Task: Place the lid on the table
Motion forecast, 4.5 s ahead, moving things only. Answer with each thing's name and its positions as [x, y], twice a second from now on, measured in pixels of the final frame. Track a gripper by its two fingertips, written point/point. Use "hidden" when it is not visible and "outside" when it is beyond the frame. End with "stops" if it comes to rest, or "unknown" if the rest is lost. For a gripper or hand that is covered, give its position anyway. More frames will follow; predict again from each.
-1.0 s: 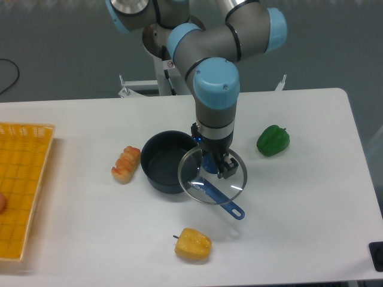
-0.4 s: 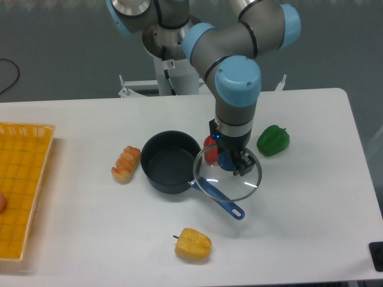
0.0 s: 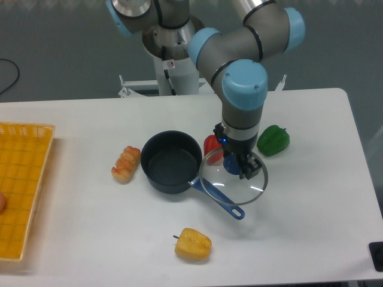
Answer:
glass lid with blue knob: [233, 176] [243, 187] [260, 191] [262, 192] stops
gripper: [240, 173]/[229, 160] [250, 185]/[239, 172] [269, 190]/[259, 177] [277, 190]/[267, 176] [271, 194]/[263, 181] [271, 196]/[260, 179] [270, 197]/[259, 179] [270, 197]/[258, 179] [271, 200]/[256, 177] [275, 202]/[257, 175]

